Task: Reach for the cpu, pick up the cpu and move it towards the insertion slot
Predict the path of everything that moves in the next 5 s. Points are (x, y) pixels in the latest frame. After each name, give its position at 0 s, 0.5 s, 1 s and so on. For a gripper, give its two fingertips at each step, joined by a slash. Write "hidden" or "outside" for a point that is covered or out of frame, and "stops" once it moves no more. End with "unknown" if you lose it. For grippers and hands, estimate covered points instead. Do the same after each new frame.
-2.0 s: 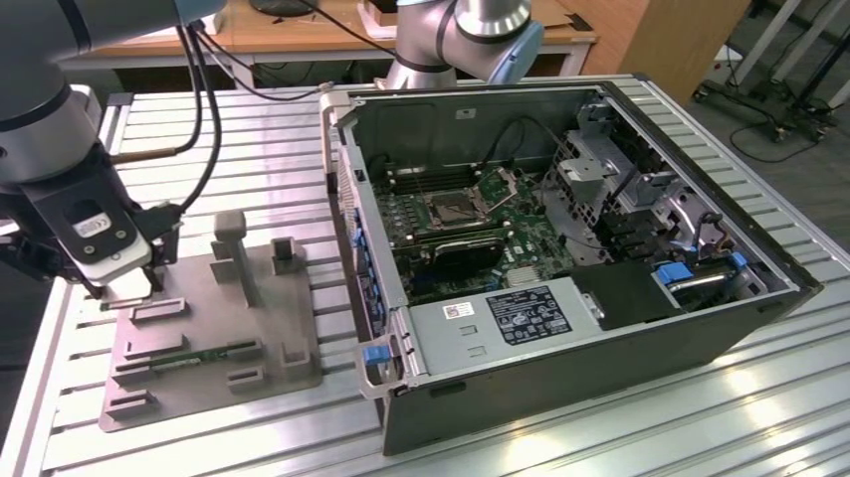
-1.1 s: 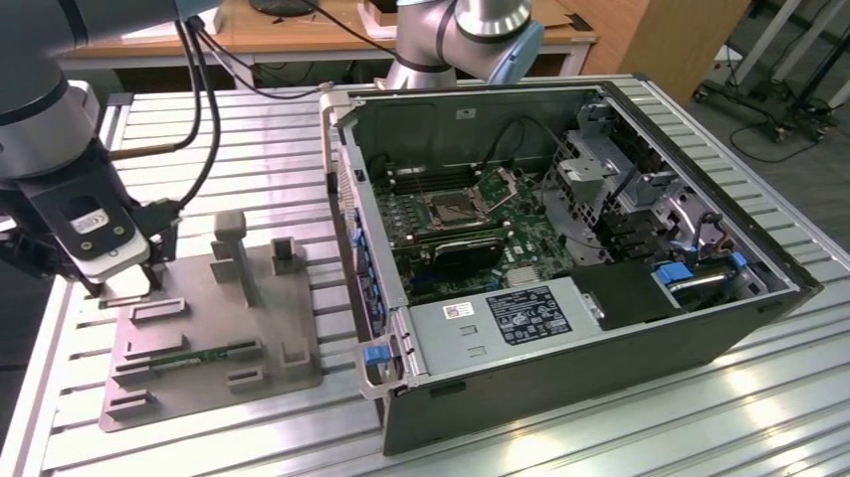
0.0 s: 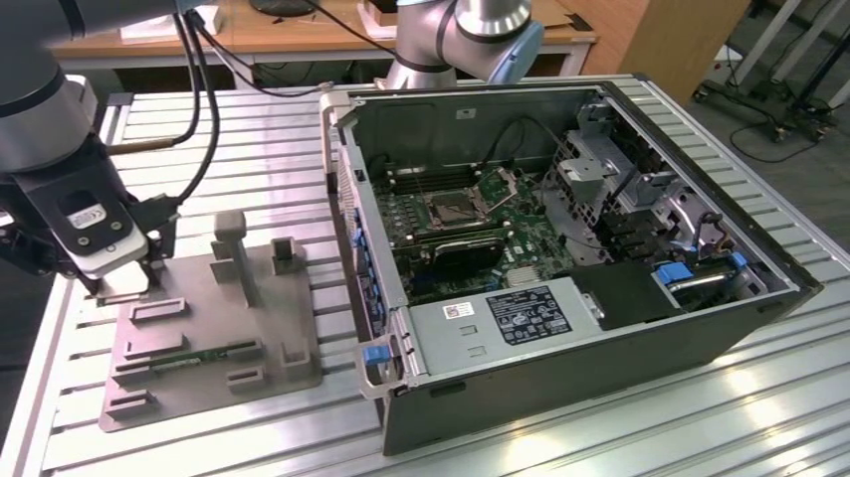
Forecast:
silver square CPU: (122, 278) (121, 277) (120, 275) (119, 273) (117, 271) (116, 269) (115, 267) (113, 264) (111, 262) stops
gripper: (194, 327)/(147, 335) (193, 326)/(146, 334) (193, 325)/(145, 333) (192, 323)/(144, 331) (191, 321)/(143, 329) (190, 320)/(142, 327) (190, 318)/(141, 326) (189, 316)/(140, 324) stops

